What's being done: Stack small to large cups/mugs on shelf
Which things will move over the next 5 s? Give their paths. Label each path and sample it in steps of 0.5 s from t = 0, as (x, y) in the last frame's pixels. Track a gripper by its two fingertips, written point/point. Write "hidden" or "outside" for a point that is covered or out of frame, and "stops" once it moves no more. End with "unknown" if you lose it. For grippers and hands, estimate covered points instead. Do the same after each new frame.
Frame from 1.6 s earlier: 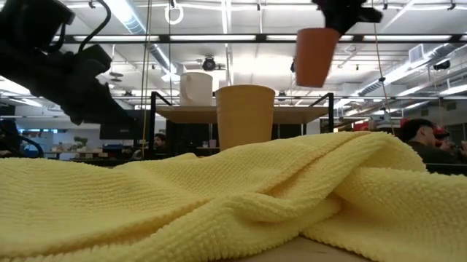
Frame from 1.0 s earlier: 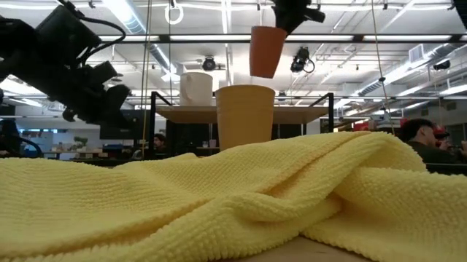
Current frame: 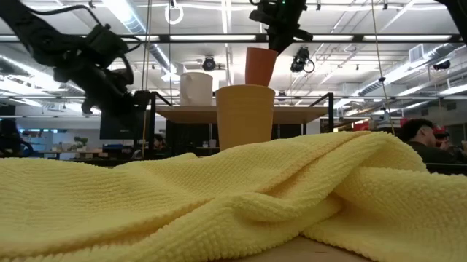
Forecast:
orange cup: (260, 68) (261, 70) (264, 72) (267, 74) (261, 73) (258, 76) (260, 82) (259, 82) (259, 83) (259, 85) (258, 87)
wooden shelf with black frame: (242, 125) (250, 125) (255, 125) stops
white mug: (196, 90) (203, 90) (207, 90) stops
robot's left gripper: (135, 120)/(135, 120) (152, 126)/(152, 126) (142, 132)/(142, 132) stops
robot's right gripper: (269, 62)/(269, 62) (269, 62)/(269, 62) (269, 68)/(270, 69) (276, 72)/(277, 72) (274, 69)/(274, 69) (266, 78)/(266, 78) (266, 78)/(266, 78) (265, 78)/(266, 79) (265, 78)/(265, 78) (266, 80)/(266, 81) (264, 83)/(264, 83)

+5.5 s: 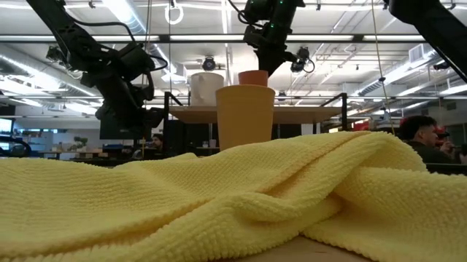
robot's left gripper: (143, 133)/(144, 134) (142, 134)/(143, 134) (138, 137)/(139, 137) (139, 127)/(140, 127) (132, 119)/(132, 119) (138, 115)/(139, 114) (143, 111)/(143, 111) (149, 113)/(149, 113) (153, 116)/(153, 116) (154, 121)/(155, 121) (154, 122)/(154, 122)
robot's right gripper: (259, 81)/(262, 82) (259, 74)/(262, 75) (263, 50)/(266, 51) (269, 24)/(271, 26) (276, 19)/(279, 20) outside (314, 27)/(316, 29) (306, 66)/(308, 68) (290, 75)/(290, 75) (276, 67)/(276, 68) (277, 61)/(278, 65)

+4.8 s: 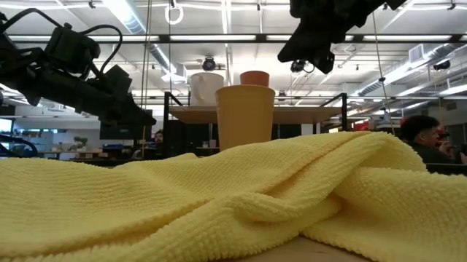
tall yellow cup: (245, 126) (245, 126) (245, 126) (244, 125) (258, 125) (271, 125) (284, 124) (292, 70) (302, 38) (299, 60) (295, 76)
robot's right gripper: (279, 61)/(279, 62) (259, 65)/(260, 72) (261, 84)/(264, 87) (260, 96)/(263, 99) (258, 105)/(261, 108) (260, 107)/(260, 107) (282, 100)/(282, 100) (294, 46)/(294, 46) (309, 23)/(309, 23) (314, 45)/(314, 46) (304, 64)/(304, 64)

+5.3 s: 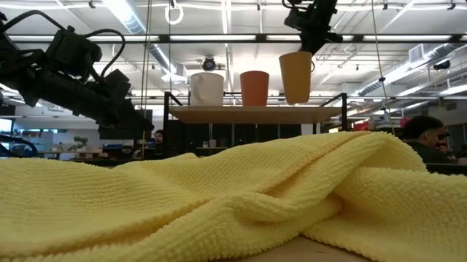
robot's left gripper: (152, 128)/(152, 128) (151, 130)/(151, 129) (151, 130)/(151, 130) (151, 130)/(151, 130) (151, 130)/(151, 130) (151, 130)/(151, 130) (151, 130)/(151, 130) (149, 134)/(149, 133) (148, 136)/(148, 135) (156, 97)/(156, 95) (137, 56)/(135, 54)
robot's right gripper: (303, 64)/(303, 64) (303, 73)/(303, 73) (301, 78)/(301, 78) (301, 76)/(304, 77) (306, 58)/(309, 59) (312, 24)/(314, 26) outside outside outside outside outside

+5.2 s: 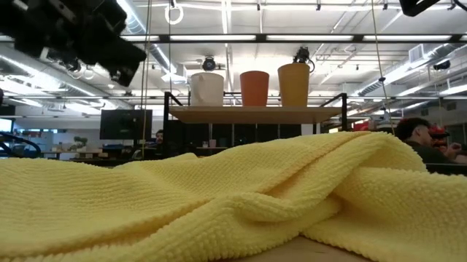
robot's left gripper: (141, 61)/(139, 59) (126, 27)/(124, 25) (105, 27)/(103, 25) (97, 21)/(95, 19) (104, 31)/(102, 29) (103, 38)/(101, 36) (103, 43)/(101, 41) (104, 43)/(101, 41) (104, 49)/(101, 47) stops

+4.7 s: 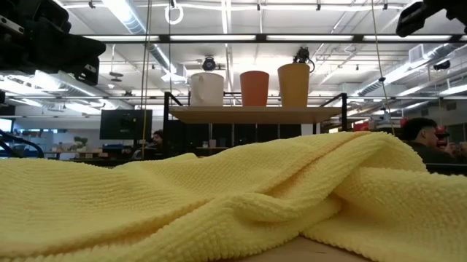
robot's right gripper: outside outside (418, 9)/(410, 16) (411, 35)/(403, 39) stops

